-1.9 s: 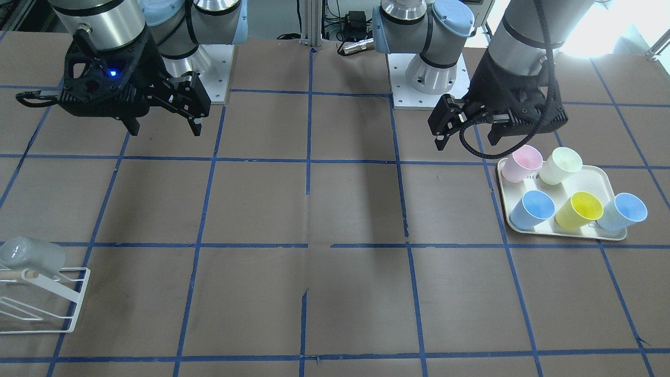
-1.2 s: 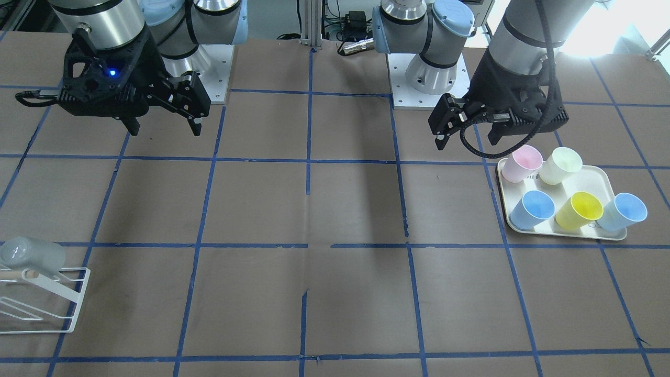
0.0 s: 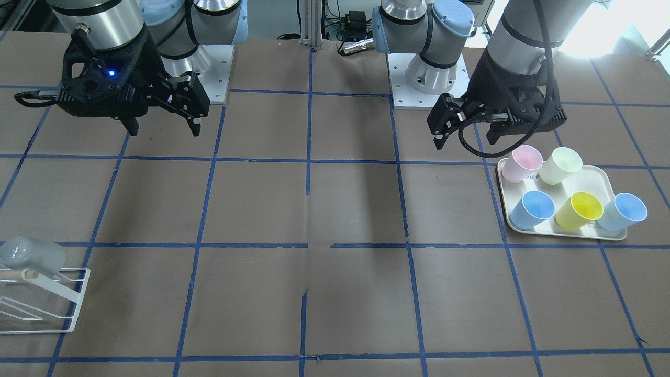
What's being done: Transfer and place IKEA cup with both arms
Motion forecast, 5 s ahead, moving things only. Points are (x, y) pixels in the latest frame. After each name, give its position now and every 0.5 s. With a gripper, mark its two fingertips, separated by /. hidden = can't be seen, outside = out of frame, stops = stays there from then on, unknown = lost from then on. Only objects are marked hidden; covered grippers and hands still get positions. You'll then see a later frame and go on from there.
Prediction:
robot's right gripper: (195, 132)/(139, 132) (195, 132)/(139, 131) (194, 132)/(138, 131) (194, 131)/(138, 131) (193, 131)/(137, 131) (193, 132)/(136, 131) (149, 136)/(91, 133) (58, 149)/outside (34, 215)/outside (49, 254)/outside (54, 250)/(3, 254)

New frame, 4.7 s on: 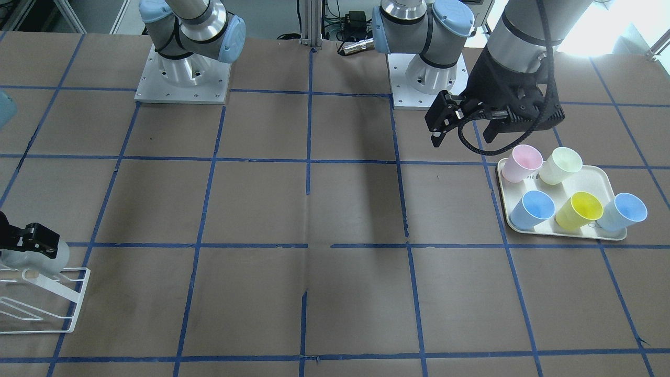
light grey plastic cup: (36, 254) (34, 255) (32, 255) (31, 255) (29, 254) (27, 251) (30, 223) (88, 203) (173, 186) (219, 173) (265, 159)
robot's left gripper: (483, 140)/(436, 144) (483, 140)/(436, 144) (483, 140)/(435, 144) (483, 140)/(435, 144) (483, 140)/(436, 144) (483, 140)/(436, 144) (484, 140)/(437, 144) (476, 128)/(429, 127) (443, 126)/(408, 119) (376, 130)/(358, 124) (341, 133)/(332, 127)
robot's right gripper: (53, 253)/(1, 256) (52, 250)/(0, 253) (46, 250)/outside (53, 251)/(8, 253) (48, 252)/(11, 254) (35, 249)/(0, 251) (20, 215)/outside (86, 199)/(58, 207) (172, 174)/(157, 189) (236, 159)/(230, 176) (270, 145)/(268, 165)

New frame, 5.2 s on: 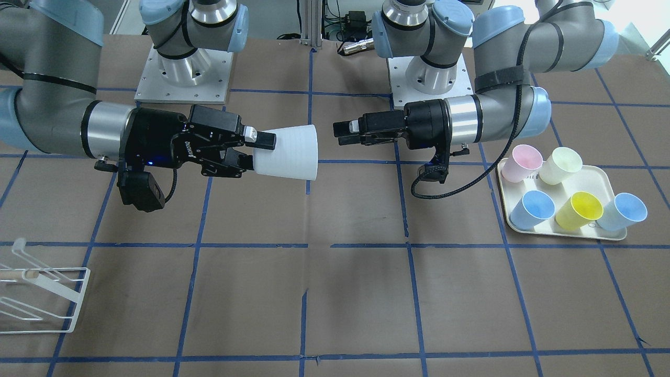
light grey plastic cup: (286, 153) (287, 148) (289, 144) (290, 139) (290, 139) (290, 139) (290, 139) (288, 137) (302, 145) (329, 162) (380, 168)
robot's left gripper: (336, 140)/(332, 131) (336, 161)/(339, 153) (320, 152)/(322, 144) (310, 148)/(312, 137) (305, 147)/(306, 136) (299, 147)/(301, 137) (296, 147)/(297, 142) (298, 145)/(298, 145) (304, 146)/(304, 146) (341, 169)/(341, 169) (389, 170)/(388, 170)
robot's right gripper: (275, 142)/(273, 162) (278, 129)/(276, 150) (279, 128)/(276, 149) (279, 128)/(276, 149) (279, 128)/(276, 149) (279, 129)/(276, 149) (279, 129)/(276, 149) (278, 127)/(275, 149) (261, 127)/(256, 157) (219, 140)/(207, 166) (212, 160)/(174, 169)

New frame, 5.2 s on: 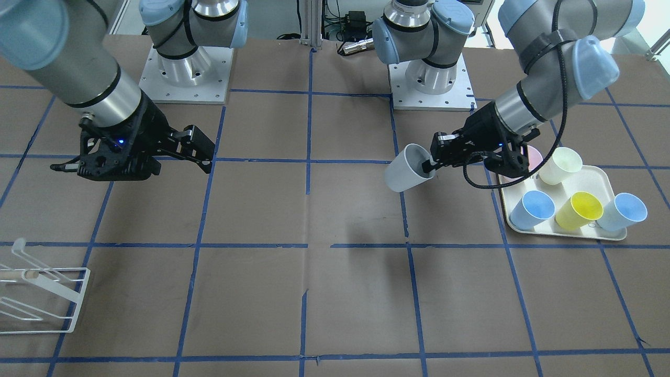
light grey plastic cup: (409, 169) (496, 158) (583, 148) (602, 152) (603, 160) (605, 168) stops
robot's left gripper: (426, 171)/(425, 170) (530, 164)/(529, 164) (609, 146)/(608, 145) (632, 155)/(631, 155) (627, 164)/(626, 164) (626, 171)/(625, 170) (625, 173)/(619, 171) (658, 169)/(627, 158) outside/(631, 138) (582, 156)/(536, 146) (488, 142)/(442, 141)
robot's right gripper: (207, 167)/(161, 169) (189, 160)/(134, 154) (181, 155)/(124, 148) (179, 151)/(122, 144) (180, 150)/(122, 143) (180, 148)/(122, 141) stops

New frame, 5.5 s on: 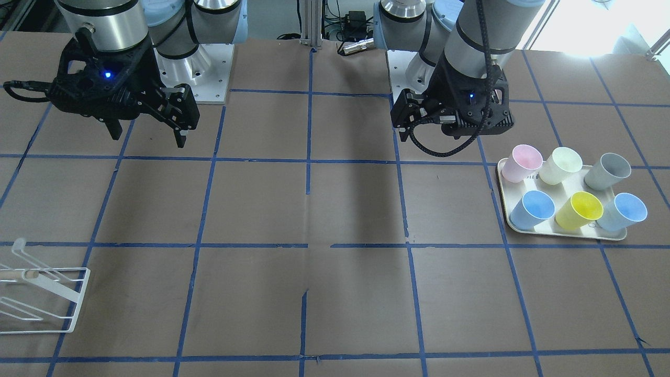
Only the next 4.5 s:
robot's left gripper: (452, 136)/(404, 138) (465, 138)/(416, 139) (474, 137)/(425, 139) (475, 132)/(426, 134) (476, 129)/(427, 130) (476, 129)/(427, 130) (484, 130)/(433, 130) (485, 136)/(435, 136) (490, 136)/(439, 137) (493, 138)/(442, 139)
robot's right gripper: (179, 143)/(122, 136) (181, 144)/(123, 137) (203, 143)/(148, 141) stops

